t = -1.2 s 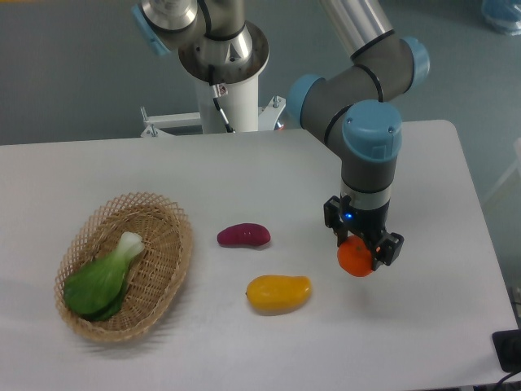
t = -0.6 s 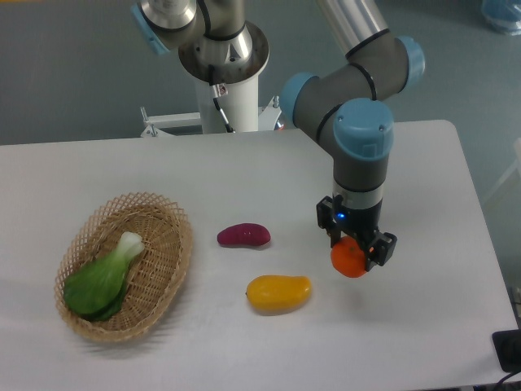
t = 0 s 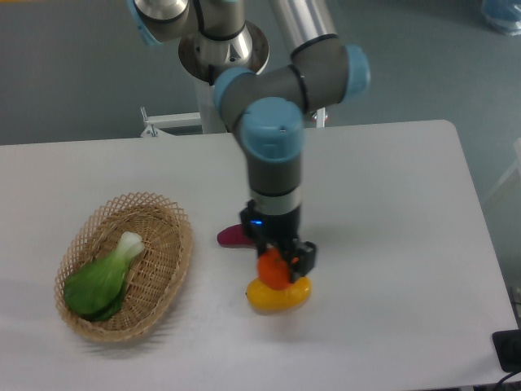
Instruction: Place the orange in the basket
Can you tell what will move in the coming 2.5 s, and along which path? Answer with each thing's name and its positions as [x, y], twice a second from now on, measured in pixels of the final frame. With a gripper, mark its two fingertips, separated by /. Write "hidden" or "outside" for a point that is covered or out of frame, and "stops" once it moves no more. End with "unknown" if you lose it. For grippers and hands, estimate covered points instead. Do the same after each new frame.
orange: [275, 270] [200, 268] [152, 278] [138, 303] stops
gripper: [290, 279]/[261, 259] [195, 276]/[174, 253] [164, 279]/[140, 249] [168, 277]/[139, 249] [280, 288]/[240, 266] [387, 275]/[345, 250]

